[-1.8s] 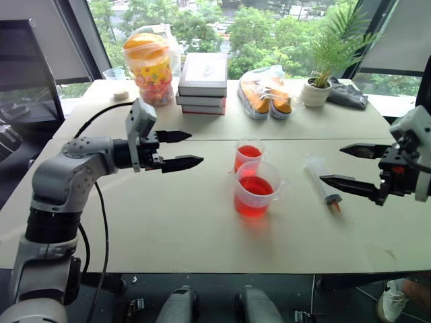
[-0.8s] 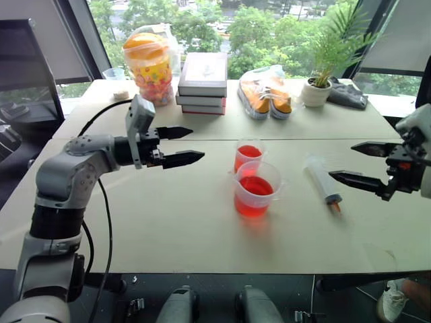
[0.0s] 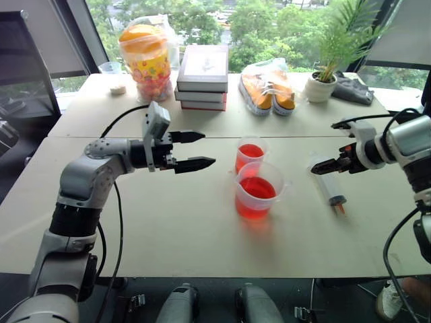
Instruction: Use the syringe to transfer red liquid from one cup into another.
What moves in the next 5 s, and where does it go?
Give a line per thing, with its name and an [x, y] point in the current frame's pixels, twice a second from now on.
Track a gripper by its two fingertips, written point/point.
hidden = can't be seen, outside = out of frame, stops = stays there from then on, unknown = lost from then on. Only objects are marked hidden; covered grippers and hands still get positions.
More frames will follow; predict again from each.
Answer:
clear plastic syringe: [323, 181] [323, 181] [322, 141] [297, 126] [267, 146] [257, 160] [256, 163] [256, 165] [258, 164] [259, 162] [259, 160]
left gripper: [205, 136]/[216, 160] [207, 138]/[218, 163] [208, 136]/[218, 161] [215, 129]/[224, 155] [227, 123]/[234, 151] [242, 126]/[247, 150] [258, 133]/[261, 149] [271, 140]/[272, 146] [271, 136]/[272, 139] [272, 131]/[274, 134] [272, 128]/[274, 131]
right gripper: [322, 164]/[310, 171] [317, 173]/[306, 181] [314, 137]/[306, 141] [297, 122]/[280, 130] [272, 138]/[251, 149] [262, 151]/[243, 161] [261, 154]/[242, 163] [261, 155]/[242, 165] [262, 157]/[244, 167] stops

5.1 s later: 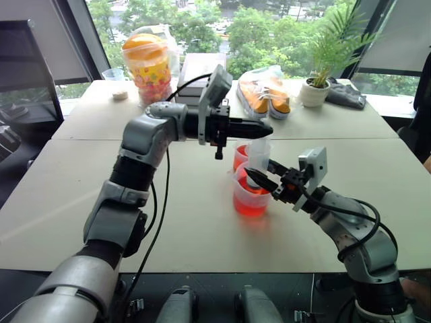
clear plastic syringe: [259, 160] [261, 155] [264, 140] [281, 70] [271, 87] [260, 103] [256, 110] [254, 113] [256, 111] stops
left gripper: [272, 128]/[273, 131] [263, 117]/[267, 146] [228, 116]/[234, 142] [212, 108]/[222, 132] [234, 94]/[244, 119] [255, 81]/[266, 107] [265, 75]/[274, 97] [271, 77]/[273, 79] [270, 76]/[272, 78] [266, 79]/[268, 82] [255, 76]/[265, 92]
right gripper: [263, 157]/[244, 168] [265, 153]/[246, 164] [267, 139]/[247, 149] [283, 72]/[263, 82] [273, 88]/[255, 97] [263, 104]/[246, 111] [259, 110]/[242, 117] [257, 112]/[240, 119] [259, 109]/[242, 116] [261, 105]/[244, 113] [260, 103]/[243, 111]

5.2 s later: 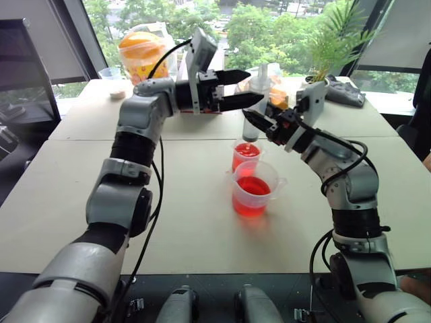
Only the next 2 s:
clear plastic syringe: [256, 108] [276, 91] [301, 71] [324, 152] [325, 183]
left gripper: [251, 74]/[265, 96] [229, 102]/[238, 127] [209, 140]/[213, 168] [215, 146]/[219, 174] [217, 149]/[220, 178]
right gripper: [259, 102]/[242, 110] [276, 87]/[261, 93] [297, 69]/[286, 73] [318, 142]/[309, 148] [321, 161]/[309, 169]

